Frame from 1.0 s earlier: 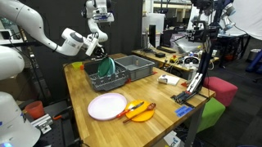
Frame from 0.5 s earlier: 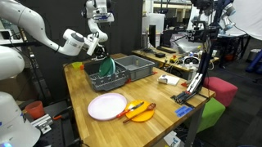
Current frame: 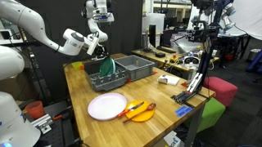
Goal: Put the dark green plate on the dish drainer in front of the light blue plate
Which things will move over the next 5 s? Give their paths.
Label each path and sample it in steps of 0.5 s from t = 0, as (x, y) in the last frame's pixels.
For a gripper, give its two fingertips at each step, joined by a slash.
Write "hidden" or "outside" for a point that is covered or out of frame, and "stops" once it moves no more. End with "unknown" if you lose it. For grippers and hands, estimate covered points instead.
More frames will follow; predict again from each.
gripper: (110, 56)/(110, 56) (110, 55)/(110, 56) (110, 55)/(109, 55) (109, 55)/(109, 56) (111, 55)/(110, 58) (113, 52)/(109, 59) (114, 50)/(109, 58) (116, 48)/(110, 57) (119, 47)/(113, 54) (99, 52)/(91, 57) (88, 53)/(79, 58)

